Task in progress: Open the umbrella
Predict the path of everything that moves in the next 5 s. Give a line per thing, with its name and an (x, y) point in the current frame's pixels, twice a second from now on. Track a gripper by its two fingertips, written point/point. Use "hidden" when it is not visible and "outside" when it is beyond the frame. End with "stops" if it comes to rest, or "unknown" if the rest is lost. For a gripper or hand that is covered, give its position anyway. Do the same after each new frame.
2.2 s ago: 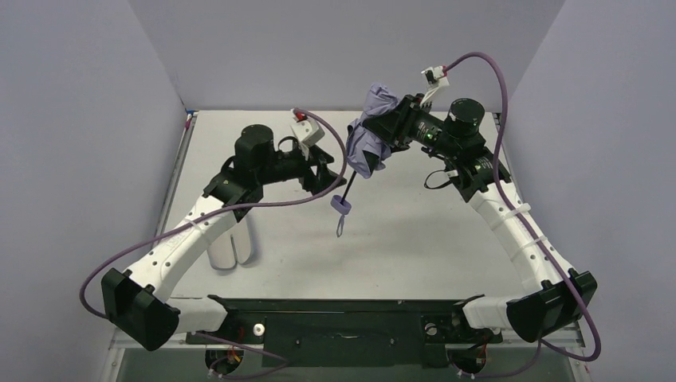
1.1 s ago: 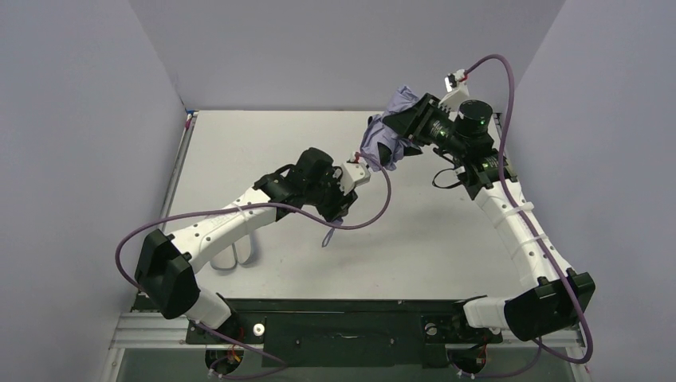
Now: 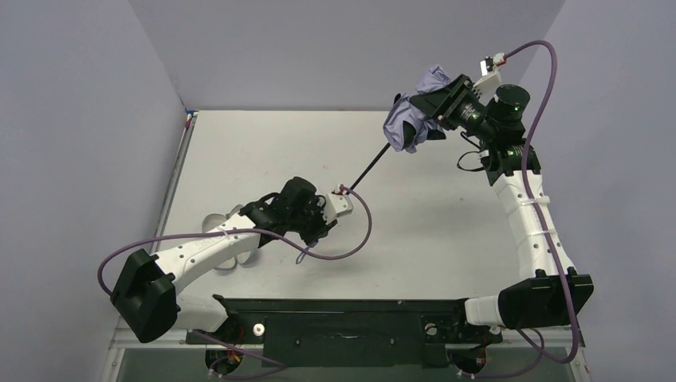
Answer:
lavender folding umbrella with black lining: (409, 119) (395, 131) (377, 148) (367, 149) (360, 140) (358, 138) (362, 143) (363, 145) (366, 148) stops
robot's left gripper: (324, 230)/(325, 234) (336, 195)/(348, 221) (341, 134)/(358, 159) (366, 150)/(373, 161) (353, 139)/(355, 141) (357, 141)/(359, 144) (361, 146)/(363, 148) (360, 148)/(363, 150) (362, 151)/(364, 154) (368, 158)/(369, 161) (362, 149)/(363, 152)
robot's right gripper: (416, 98)/(419, 102) (395, 107)/(399, 110) (377, 130)/(380, 131) (366, 136)/(369, 135) (393, 117)/(403, 117) (379, 132)/(388, 131) (374, 132)/(381, 131) (379, 136)/(379, 136) (384, 138)/(384, 138) (398, 138)/(398, 138) (403, 141)/(422, 136)

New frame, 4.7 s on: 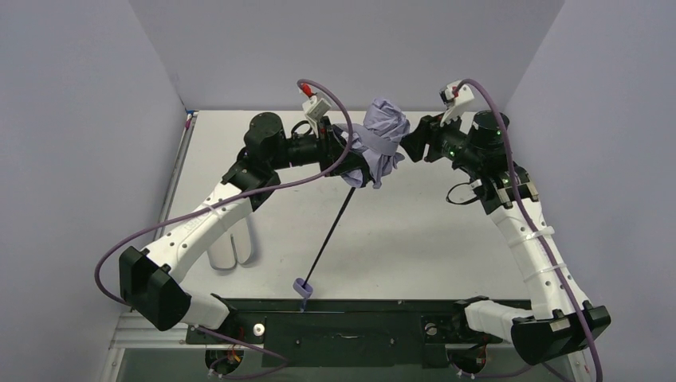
lavender folding umbrella with black lining: (370, 151) (364, 149) (370, 178) (368, 183) (369, 180) (370, 174) (369, 157) (369, 153) (353, 161) (347, 160) (337, 172)
robot's left gripper: (367, 155)/(368, 158) (358, 152)/(360, 155) (358, 174)/(358, 178) (359, 170)/(358, 173) (364, 170)/(363, 173) (360, 164)/(357, 171) (300, 134)/(312, 164) (295, 120)/(313, 123) (325, 111)/(330, 105) (330, 103)/(331, 103) (344, 123)/(344, 123)
robot's right gripper: (400, 138)/(411, 134) (406, 139)/(423, 135) (412, 133)/(426, 136) (378, 177)/(393, 173) (371, 194)/(382, 185) (379, 185)/(379, 185) (385, 161)/(386, 161) (385, 158)/(385, 158) (374, 167)/(374, 167) (370, 182)/(384, 164) (401, 177)/(424, 163)

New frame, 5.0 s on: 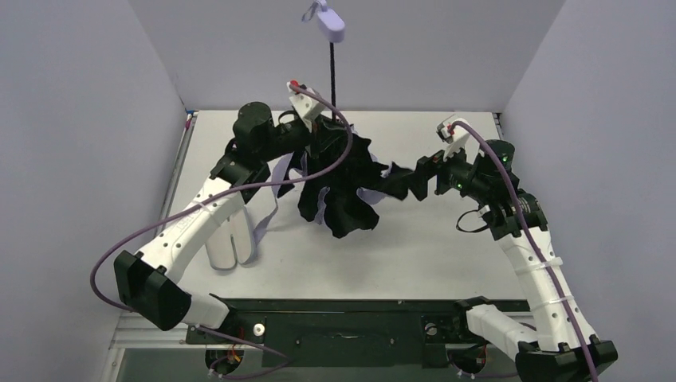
lavender folding umbrella with black lining: (336, 173) (336, 195) (367, 207) (368, 211) (380, 207) (380, 211) (388, 220) (391, 226) stops
robot's left gripper: (345, 127)/(346, 127) (326, 126)/(327, 126) (367, 150)/(367, 150) (374, 151)/(374, 151) (371, 146)/(371, 146) (374, 151)/(374, 151) (382, 149)/(382, 150) (374, 115)/(379, 124) (370, 97)/(380, 109) (381, 114)/(381, 114) (377, 113)/(384, 127)
robot's right gripper: (403, 177)/(425, 163) (408, 176)/(428, 167) (403, 177)/(411, 174) (374, 191)/(378, 189) (402, 211)/(416, 202) (386, 184)/(399, 170) (358, 170)/(367, 161) (363, 180)/(364, 179) (362, 183)/(362, 182) (357, 176)/(364, 169) (359, 157)/(360, 156)

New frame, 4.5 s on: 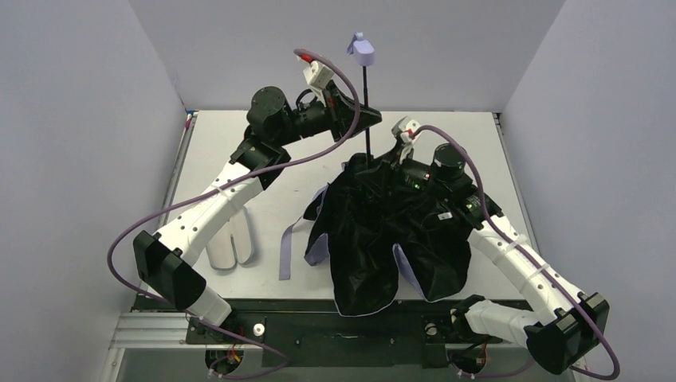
lavender folding umbrella with black lining: (384, 226) (386, 226) (387, 226) (385, 216) (374, 210) (368, 214) (364, 213) (361, 221) (358, 218) (360, 212) (363, 205)
robot's left gripper: (381, 115)/(381, 115) (375, 113)/(383, 128) (352, 166)/(359, 179) (340, 198)/(345, 208) (306, 186)/(317, 198) (362, 141)/(369, 158) (375, 166)/(380, 176) (365, 175)/(373, 191) (365, 172)/(372, 188) (352, 175)/(362, 195) (361, 191)/(364, 199)
robot's right gripper: (357, 174)/(363, 167) (360, 157)/(360, 157) (365, 155)/(365, 155) (373, 140)/(373, 140) (383, 134)/(383, 134) (376, 136)/(376, 136) (375, 138)/(375, 137) (374, 157)/(375, 157) (375, 156)/(376, 156) (370, 142)/(371, 142) (370, 141)/(370, 141)

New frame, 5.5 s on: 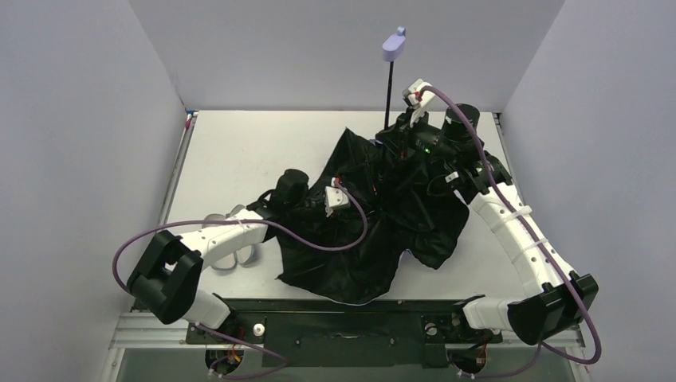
lavender folding umbrella with black lining: (372, 212) (377, 204) (361, 214) (351, 223) (348, 226) (350, 215) (347, 204) (346, 207) (350, 213) (345, 214) (344, 216)
robot's left gripper: (347, 221)/(347, 222) (348, 195)/(354, 210) (364, 157)/(372, 170) (375, 180)/(376, 182) (369, 181)/(370, 185) (371, 176)/(373, 182) (365, 181)/(367, 188) (367, 168)/(371, 182) (373, 167)/(375, 174) (366, 161)/(370, 174) (370, 162)/(371, 168)
robot's right gripper: (379, 133)/(379, 133) (377, 134)/(377, 133) (369, 144)/(369, 143) (363, 149)/(363, 149) (364, 148)/(364, 147) (368, 140)/(368, 140) (369, 129)/(370, 128) (370, 131)/(370, 130) (369, 135)/(369, 134) stops

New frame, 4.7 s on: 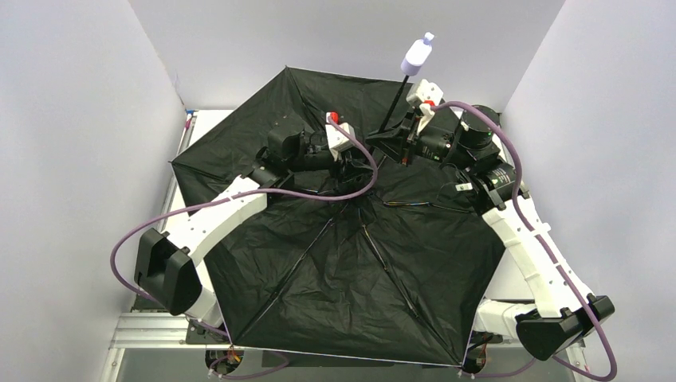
lavender folding umbrella with black lining: (346, 216) (342, 215) (338, 204) (327, 167) (310, 133) (271, 106) (271, 89) (288, 84) (296, 76) (310, 63) (322, 57)
robot's left gripper: (371, 157)/(373, 166) (365, 167)/(366, 172) (359, 178)/(359, 179) (354, 160)/(355, 162) (333, 113)/(333, 115) (309, 114)/(309, 116) (310, 101)/(310, 101) (315, 85)/(315, 86) (327, 78)/(327, 79) (332, 60)/(332, 61) (335, 49)/(335, 50)
robot's right gripper: (367, 138)/(367, 138) (365, 140)/(366, 139) (364, 138)/(364, 137) (368, 153)/(379, 137) (399, 192)/(420, 175) (407, 161)/(427, 151) (385, 218)/(396, 202) (389, 236)/(391, 233) (392, 235)/(392, 235) (393, 219)/(394, 218) (398, 208)/(399, 206)

